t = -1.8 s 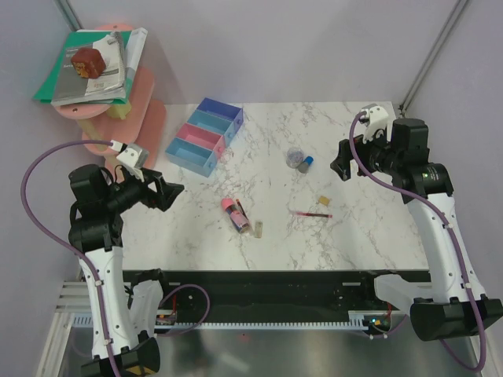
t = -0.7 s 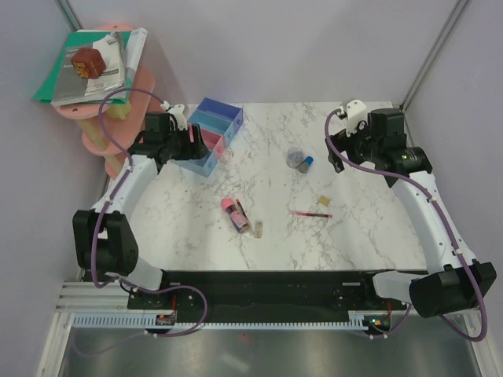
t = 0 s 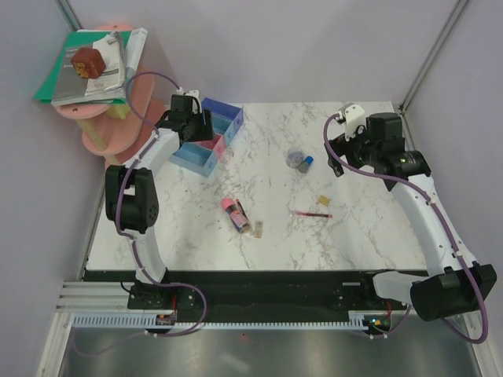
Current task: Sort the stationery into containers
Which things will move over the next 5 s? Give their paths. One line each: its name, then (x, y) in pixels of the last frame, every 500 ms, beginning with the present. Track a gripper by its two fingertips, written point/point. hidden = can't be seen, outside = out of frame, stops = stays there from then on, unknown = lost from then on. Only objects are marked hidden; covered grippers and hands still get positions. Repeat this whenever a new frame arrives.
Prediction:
four-compartment blue and pink organizer: (206, 137) (209, 137) (217, 136) (237, 138) (257, 144) (264, 148) (263, 153) stops
small grey bottle with blue cap: (305, 164) (305, 164) (305, 164) (305, 164) (310, 166) (328, 169) (346, 170) (356, 170) stops
clear round jar of paper clips: (295, 157) (295, 157) (295, 157) (295, 157) (298, 162) (302, 169) (305, 177) (306, 181) stops
robot's left gripper: (197, 136)/(213, 135) (205, 132)/(221, 132) (211, 128)/(227, 129) (231, 134)/(245, 139) (253, 140)/(266, 148) (261, 142)/(273, 153) (259, 148)/(270, 162) (254, 149)/(266, 164) (249, 142)/(262, 157) (206, 133)/(223, 145) (188, 142)/(204, 153)
robot's right gripper: (329, 162)/(353, 147) (330, 166)/(354, 151) (330, 167)/(354, 152) (330, 168)/(354, 154) (330, 170)/(354, 155) (331, 187)/(354, 173) (344, 181)/(366, 178) (345, 169)/(365, 167) (349, 167)/(368, 165) (350, 170)/(369, 168) (350, 173)/(369, 171)

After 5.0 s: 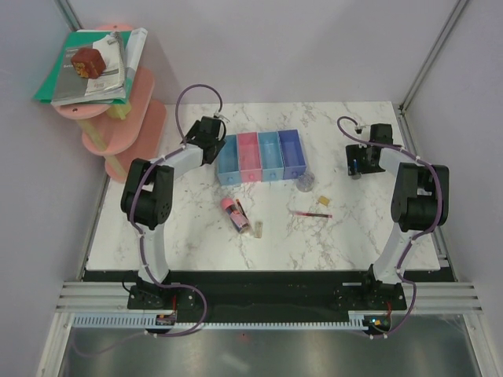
four-compartment blue and pink organizer: (262, 156) (264, 156) (269, 156) (273, 156) stops
small grey bottle with blue cap: (355, 170) (355, 170) (355, 170) (355, 170) (355, 170) (355, 172) (354, 173) (354, 174) (352, 175) (343, 159) (333, 144)
robot's left gripper: (188, 143)/(204, 154) (195, 137)/(211, 147) (205, 137)/(221, 148) (204, 139)/(220, 151) (200, 134)/(216, 145) (200, 138)/(216, 149) (200, 139)/(216, 151) (200, 139)/(217, 151) (200, 141)/(216, 152) (200, 137)/(217, 148) (198, 143)/(215, 156)
robot's right gripper: (350, 173)/(369, 171) (350, 175)/(369, 173) (351, 175)/(368, 173) (349, 160)/(365, 158) (349, 166)/(358, 164) (352, 159)/(361, 157) (350, 167)/(358, 165) (347, 172)/(361, 169) (348, 173)/(358, 172) (347, 165)/(357, 164) (330, 137)/(340, 134)

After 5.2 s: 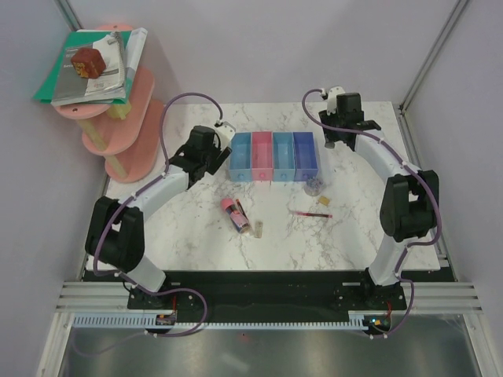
small grey bottle with blue cap: (330, 142) hidden hidden hidden hidden hidden (307, 148) (307, 148) hidden hidden hidden
robot's left gripper: (195, 147)/(212, 160) (190, 151)/(207, 164) (187, 155)/(205, 170) (184, 156)/(202, 170) (183, 157)/(202, 172) (183, 157)/(201, 172) (181, 154)/(200, 169) (179, 153)/(198, 170) (177, 155)/(196, 173) (178, 158)/(197, 175) (180, 158)/(198, 176)
robot's right gripper: (327, 134)/(337, 131) (316, 127)/(327, 123) (305, 134)/(314, 129) (302, 140)/(310, 135) (301, 144)/(310, 139) (302, 144)/(314, 137) (313, 130)/(328, 121) (315, 173)/(331, 159) (309, 193)/(324, 178) (309, 197)/(321, 185) (308, 188)/(318, 179)

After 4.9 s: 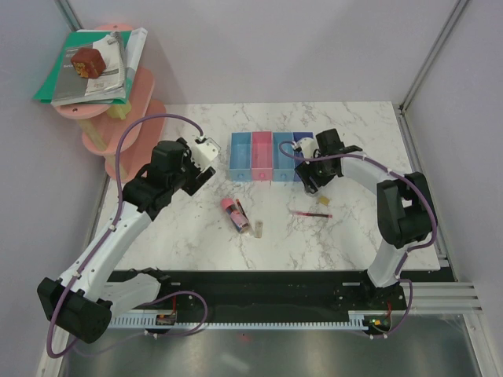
clear round jar of paper clips: (313, 186) (315, 182) (306, 174) (289, 163) (275, 152) (277, 148) stops
robot's left gripper: (180, 158)/(198, 176) (183, 161)/(201, 179) (214, 165)/(229, 182) (239, 165)/(249, 183) (261, 161)/(270, 185) (260, 146)/(275, 172) (255, 135)/(272, 163) (267, 140)/(281, 168) (270, 136)/(284, 164) stops
robot's right gripper: (307, 190)/(320, 179) (311, 188)/(322, 178) (305, 177)/(316, 166) (286, 170)/(291, 162) (279, 152)/(278, 146) (282, 147)/(276, 144) stops

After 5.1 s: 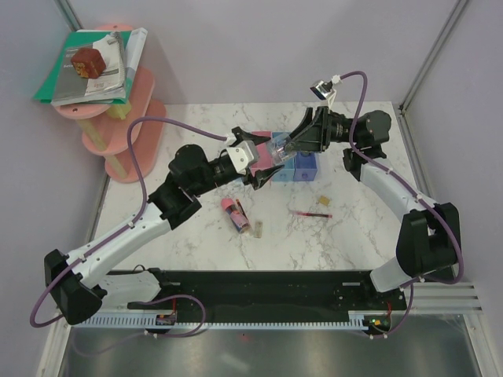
clear round jar of paper clips: (281, 148) (282, 147) (282, 147) (285, 139) (305, 128) hidden hidden hidden hidden hidden hidden
robot's left gripper: (271, 138)/(284, 164) (274, 141)/(282, 159) (274, 139)/(284, 159) (274, 133)/(283, 153) (298, 118)/(302, 138) (303, 121)/(303, 139) (306, 134)/(302, 149) (305, 137)/(299, 152) (305, 149)/(296, 162) (306, 148)/(296, 160) (308, 141)/(296, 151)
robot's right gripper: (284, 148)/(280, 146) (285, 147)/(280, 144) (287, 148)/(280, 143) (311, 129)/(315, 124) (336, 149)/(358, 133) (365, 155)/(392, 135) (371, 161)/(399, 141) (372, 165)/(400, 145) (370, 166)/(399, 146) stops

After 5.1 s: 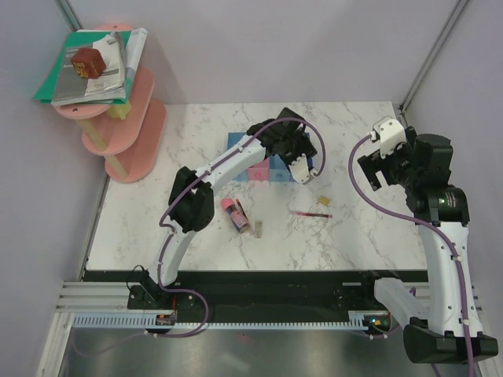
robot's left gripper: (308, 141)/(296, 151) (305, 147)/(292, 156) (302, 150)/(289, 159) (302, 148)/(289, 157) (303, 151)/(290, 160) (303, 151)/(291, 159) (303, 150)/(290, 158) (305, 149)/(287, 160) (307, 125)/(291, 139) (232, 124)/(244, 146) (216, 181)/(230, 195)
robot's right gripper: (368, 168)/(397, 150) (367, 168)/(396, 150) (366, 169)/(395, 151) (366, 169)/(396, 151) (366, 169)/(396, 151) (366, 169)/(396, 151) (365, 169)/(395, 151) (365, 169)/(394, 151) (364, 170)/(393, 153) (345, 180)/(367, 165) (325, 202)/(339, 185)

